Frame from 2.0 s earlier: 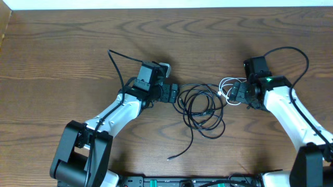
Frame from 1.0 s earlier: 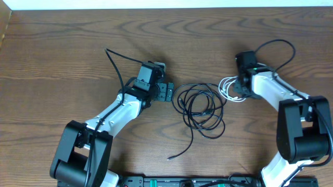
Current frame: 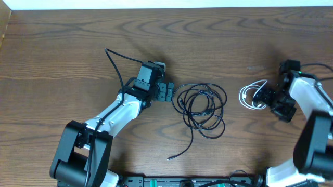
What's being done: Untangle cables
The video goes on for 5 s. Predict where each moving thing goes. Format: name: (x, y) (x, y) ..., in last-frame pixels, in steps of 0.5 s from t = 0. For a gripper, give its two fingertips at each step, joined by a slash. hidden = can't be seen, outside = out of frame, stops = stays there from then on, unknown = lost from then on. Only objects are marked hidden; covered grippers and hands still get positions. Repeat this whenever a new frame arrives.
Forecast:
robot's right gripper: (257, 102)/(279, 116) (263, 92)/(285, 107) (263, 92)/(285, 107) (266, 92)/(289, 108) (269, 93)/(292, 108) (256, 78)/(281, 87) (249, 81)/(249, 81) (242, 102)/(249, 104) (235, 91)/(246, 96) (229, 75)/(246, 86) (246, 78)/(263, 94)

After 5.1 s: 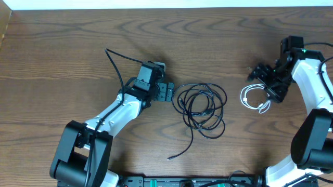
white cable: (255, 98) (258, 99) (258, 99) (258, 99) (258, 100) (258, 102) (264, 99) (284, 91) (316, 83) hidden hidden
robot's right gripper: (249, 82)/(267, 98) (249, 77)/(267, 91) (242, 59)/(257, 72) (260, 75)/(279, 90) (251, 88)/(251, 88) (238, 98)/(250, 104) (248, 100)/(248, 101) (273, 86)/(274, 86) (308, 84)/(309, 85) (318, 81)/(319, 82) (312, 73)/(312, 74)

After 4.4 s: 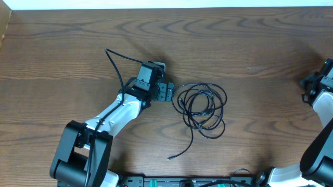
robot's right gripper: (318, 85)/(319, 85) (314, 75)/(315, 75) (304, 67)/(308, 71) (291, 69)/(305, 87) (295, 64)/(309, 84) (280, 69)/(303, 81) (245, 71)/(271, 73) (225, 75)/(251, 74) stops

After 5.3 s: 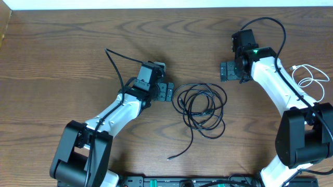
robot's right gripper: (225, 75)/(250, 74) (225, 75)/(250, 74) (225, 75)/(250, 74) (225, 75)/(250, 74) (225, 74)/(250, 74) (219, 76)/(243, 76) (208, 85)/(230, 87) (204, 88)/(225, 92) (207, 91)/(218, 93) (206, 92)/(208, 93) (195, 94)/(204, 95)

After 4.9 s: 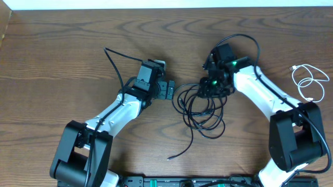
robot's right gripper: (198, 94)/(206, 95) (183, 97)/(192, 97) (178, 97)/(188, 97) (178, 97)/(188, 97) (178, 97)/(188, 97) (178, 97)/(189, 97) (180, 96)/(190, 96) (178, 96)/(188, 96) (179, 95)/(182, 95) (181, 100)/(181, 100) (180, 98)/(184, 98)

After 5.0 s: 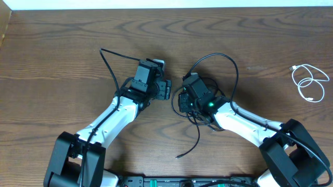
black cable: (200, 105) (201, 105) (201, 105) (201, 106) (202, 106) (202, 106) (203, 106) (201, 106) (184, 109) stops
robot's left gripper: (153, 82)/(170, 85) (153, 82)/(170, 85) (153, 82)/(170, 86) (152, 82)/(171, 87) (161, 86)/(180, 93) stops
robot's right gripper: (180, 98)/(184, 98) (183, 102)/(183, 102) (184, 99)/(184, 99) (186, 100)/(186, 100) (184, 103)/(184, 103) (192, 99)/(192, 99) (199, 95)/(199, 95) (192, 98)/(192, 98) (183, 92)/(183, 92) (176, 98)/(177, 98) (175, 98)/(175, 98)

